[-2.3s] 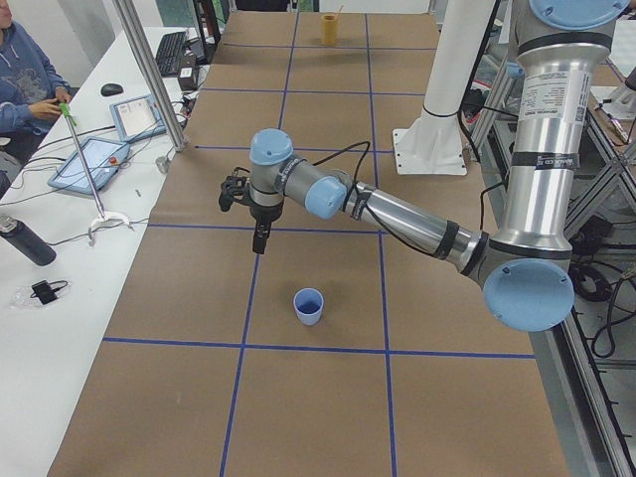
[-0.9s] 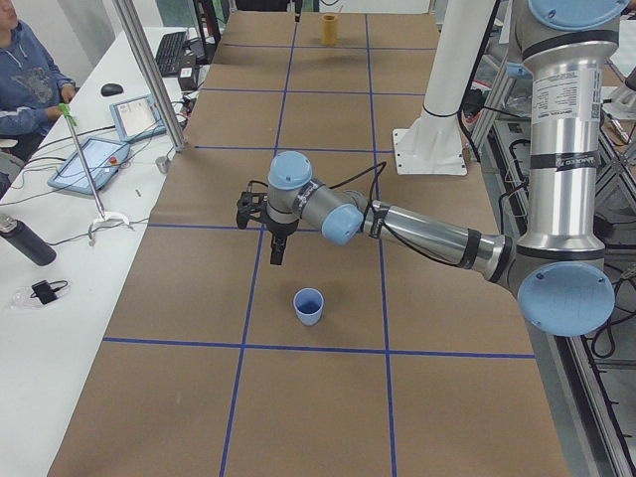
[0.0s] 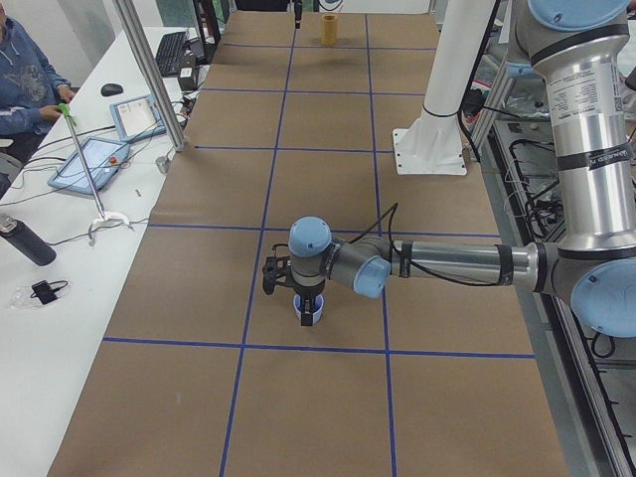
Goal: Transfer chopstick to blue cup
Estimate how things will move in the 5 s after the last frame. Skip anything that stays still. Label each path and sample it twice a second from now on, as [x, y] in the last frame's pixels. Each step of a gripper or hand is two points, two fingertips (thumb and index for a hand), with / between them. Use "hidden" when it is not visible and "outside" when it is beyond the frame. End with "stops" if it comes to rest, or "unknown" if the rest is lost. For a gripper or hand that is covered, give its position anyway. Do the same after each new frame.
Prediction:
blue cup: [308, 306] [308, 306] [308, 306] [308, 306] hidden hidden hidden hidden [311, 130] [310, 133] [309, 137]
hand on the left: [57, 106]/[62, 113] [58, 104]/[62, 111] [58, 105]/[63, 111] [57, 105]/[62, 111] [50, 94]/[56, 100] [44, 84]/[51, 90] [39, 75]/[46, 81] [34, 72]/[43, 74] stops
robot's left gripper: [306, 320]/[309, 289] [301, 334]/[302, 303] [298, 335]/[299, 304] [305, 336]/[307, 306] [310, 326]/[312, 308] [304, 284]/[305, 282] [275, 198]/[275, 197] [295, 141]/[295, 140] [314, 132]/[314, 131] [314, 139]/[314, 138] [313, 141]/[313, 140]
robot's right gripper: [299, 29]/[299, 22] [299, 29]/[299, 22] [299, 29]/[299, 22] [299, 29]/[299, 22] [299, 28]/[298, 22] [298, 28]/[298, 21] [297, 26]/[296, 19] [295, 20]/[296, 13] stops

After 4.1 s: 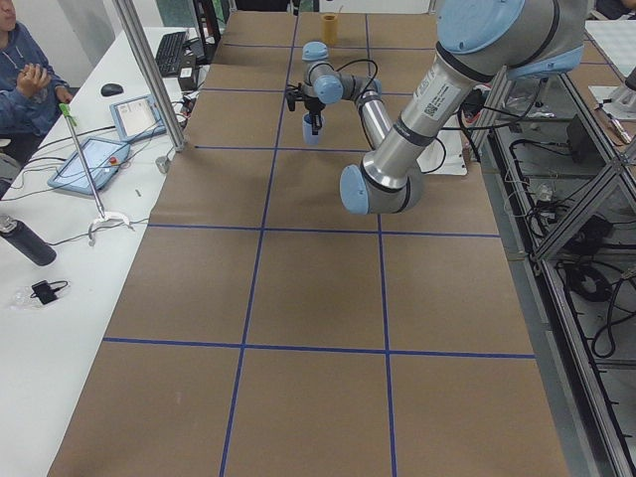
pink chopstick: [334, 21] [334, 21] [334, 21] [334, 21] [334, 21] [334, 21] [334, 21] [333, 21] [333, 22] [327, 19] [322, 16]
hand on the left: [29, 67]/[40, 66] [32, 67]/[43, 68] [35, 68]/[46, 70] [22, 62]/[22, 61] [15, 59]/[7, 56] [17, 60]/[7, 59] [24, 65]/[15, 66] [40, 75]/[41, 80] [57, 85]/[68, 94] [48, 80]/[59, 87] [40, 74]/[51, 79]
robot's left gripper: [315, 135]/[315, 134] [314, 140]/[313, 139] [313, 141]/[313, 140] [308, 132]/[306, 119] [309, 122]/[304, 101] stops
robot's right gripper: [297, 16]/[298, 9] [297, 16]/[299, 9] [298, 16]/[299, 10] [303, 12]/[305, 5] [327, 5]/outside [331, 6]/[336, 0] [334, 13]/[338, 8] [338, 17]/[340, 14] [342, 15]/[342, 14] [337, 4]/[338, 3] outside

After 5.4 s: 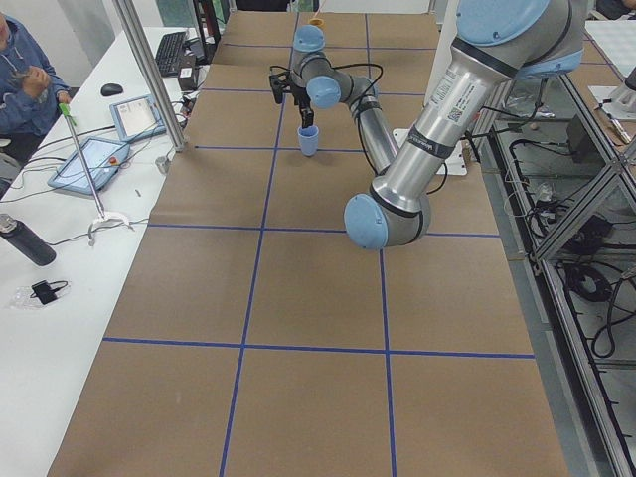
pink chopstick: [317, 14] [304, 40] [304, 68] [314, 97] [315, 107] [315, 115] [316, 123] [317, 130] stops
hand on the left: [33, 70]/[44, 73] [30, 70]/[42, 71] [36, 76]/[48, 78] [49, 86]/[58, 92] [48, 84]/[56, 91] [42, 79]/[50, 85] [33, 73]/[41, 75] [26, 69]/[34, 68] [36, 78]/[45, 79] [40, 78]/[48, 82] [45, 81]/[53, 87]
robot's left gripper: [303, 129]/[297, 108] [284, 159]/[280, 135] [275, 184]/[274, 159] [275, 189]/[274, 163] [276, 188]/[274, 162] [276, 188]/[274, 162] [276, 189]/[275, 163] [276, 203]/[279, 177] [273, 220]/[283, 194] [268, 235]/[282, 210] [269, 254]/[280, 228]
robot's right gripper: outside [312, 16]/[313, 16] [315, 60]/[316, 60] [323, 82]/[324, 82] [319, 91]/[321, 91] [313, 92]/[321, 89] [299, 59]/[313, 56] [296, 38]/[304, 33] [303, 22]/[304, 15] stops

